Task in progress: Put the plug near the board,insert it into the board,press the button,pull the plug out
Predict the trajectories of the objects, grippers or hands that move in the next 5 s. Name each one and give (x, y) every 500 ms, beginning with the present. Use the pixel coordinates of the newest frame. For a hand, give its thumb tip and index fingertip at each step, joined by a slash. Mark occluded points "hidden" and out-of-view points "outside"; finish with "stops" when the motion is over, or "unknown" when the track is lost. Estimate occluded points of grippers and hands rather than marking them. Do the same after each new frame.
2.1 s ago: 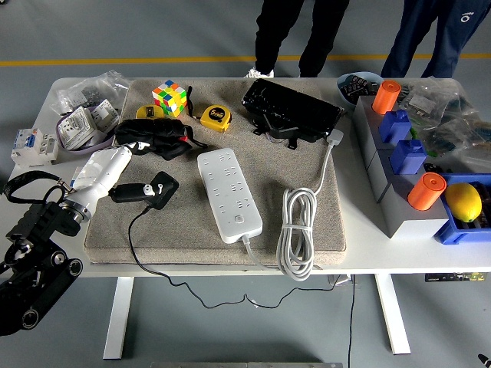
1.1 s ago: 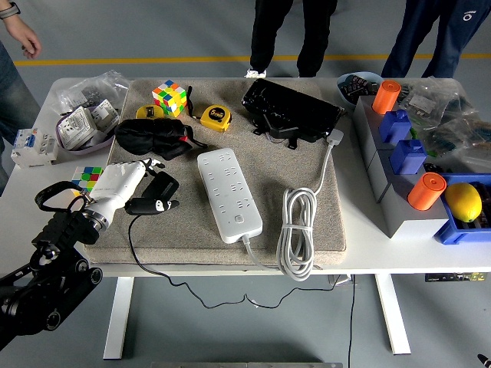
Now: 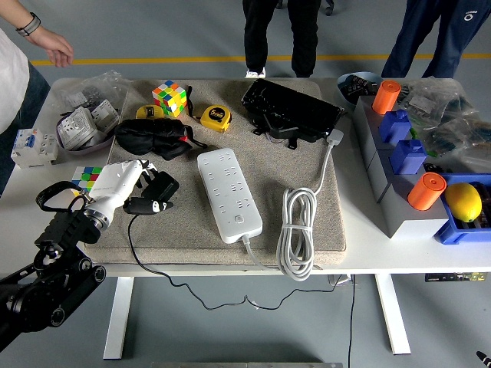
black power adapter plug: (161, 190) (163, 191) (162, 190) (162, 190) (162, 190) (178, 186) (200, 182) (206, 184) (205, 188) stops
left robot hand: (173, 205)/(158, 173) (176, 206)/(161, 175) (179, 200)/(164, 172) (177, 201)/(165, 170) (176, 200)/(167, 170) (191, 197)/(184, 167) (211, 197)/(208, 164) (216, 198)/(216, 166) (215, 201)/(216, 169) stops
human hand on the left: outside outside (94, 83)/(96, 96) (89, 85)/(93, 95) (88, 85)/(93, 94) (134, 84)/(148, 92) (206, 123)/(226, 139) (214, 134)/(233, 151) stops
human hand on the right: (52, 61)/(69, 65) (69, 21)/(83, 26) (81, 12)/(93, 16) (66, 12)/(77, 19) (53, 19)/(64, 27) (49, 24)/(60, 31) (72, 33)/(87, 38) (128, 63)/(146, 65) (150, 79)/(170, 76) stops

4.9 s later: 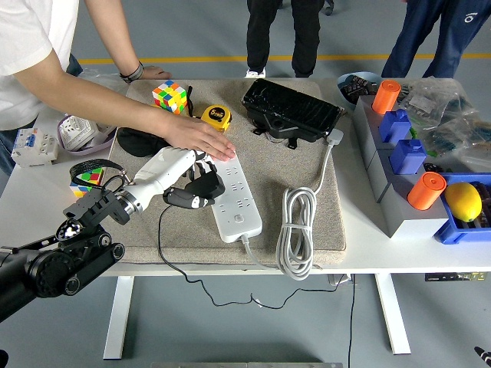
left robot hand: (215, 202)/(216, 170) (213, 201)/(213, 169) (210, 202)/(213, 171) (209, 203)/(212, 173) (213, 205)/(211, 172) (216, 200)/(210, 169) (224, 195)/(217, 156) (201, 181)/(194, 144) (209, 206)/(199, 170) (215, 216)/(206, 178) (226, 219)/(219, 180)

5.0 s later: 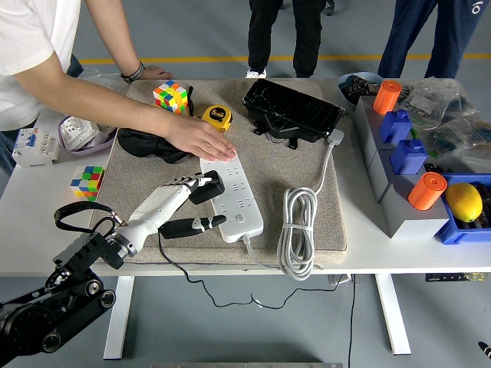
left robot hand: (226, 219)/(219, 180) (239, 217)/(232, 180) (244, 215)/(237, 181) (250, 214)/(243, 179) (253, 206)/(248, 170) (261, 209)/(255, 169) (242, 239)/(259, 192) (231, 257)/(252, 214) (229, 256)/(249, 216) (222, 257)/(242, 217) (221, 260)/(242, 218)

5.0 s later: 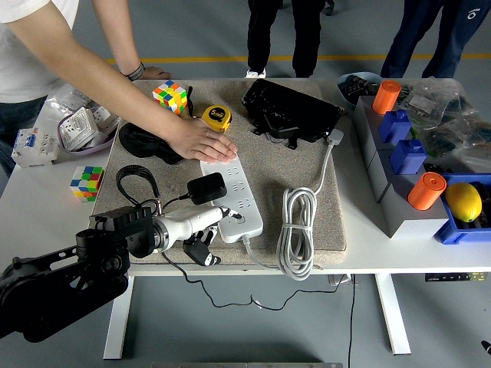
left robot hand: (221, 260)/(242, 218) (225, 262)/(245, 220) (239, 228)/(256, 186) (247, 169)/(242, 134) (213, 141)/(213, 123) (209, 136)/(207, 117) (214, 140)/(212, 120) (233, 161)/(230, 138) (254, 195)/(250, 166) (253, 235)/(253, 205) (236, 249)/(250, 220)
right robot hand: (489, 360)/(481, 341) (489, 360)/(481, 342) (489, 360)/(480, 342) (488, 360)/(477, 341) (487, 360)/(476, 339) (486, 364)/(476, 346) (483, 366)/(474, 351) (476, 366)/(468, 359) outside outside outside

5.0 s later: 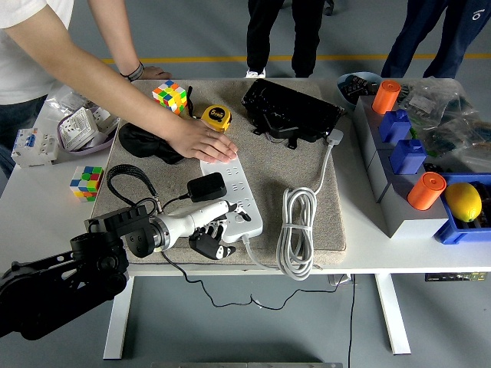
left robot hand: (236, 249)/(250, 220) (232, 247)/(245, 219) (228, 245)/(242, 219) (228, 249)/(243, 220) (230, 240)/(244, 208) (239, 207)/(244, 175) (244, 188)/(236, 156) (233, 198)/(224, 158) (222, 201)/(214, 165) (217, 201)/(210, 170) (220, 198)/(212, 171)

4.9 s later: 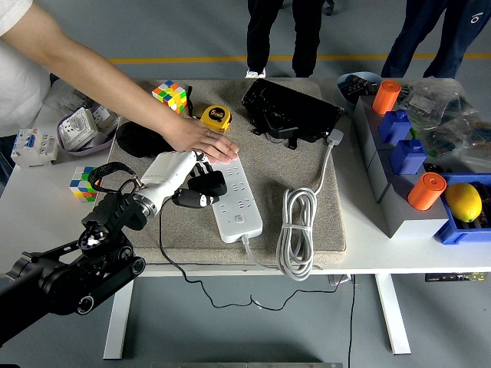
black power adapter plug: (207, 186) (208, 183) (209, 173) (175, 175) (159, 182) (160, 186) stops
left robot hand: (219, 199)/(212, 171) (221, 197)/(213, 169) (223, 186)/(213, 156) (190, 186)/(177, 157) (174, 192)/(162, 165) (175, 189)/(165, 161) (177, 170)/(161, 145) (152, 136)/(137, 113) (97, 97)/(91, 83) (74, 88)/(70, 83) (65, 83)/(62, 79)
human hand on the left: (216, 133)/(239, 149) (217, 133)/(239, 150) (217, 133)/(239, 150) (130, 60)/(146, 75) (38, 23)/(48, 38) outside outside outside outside outside outside

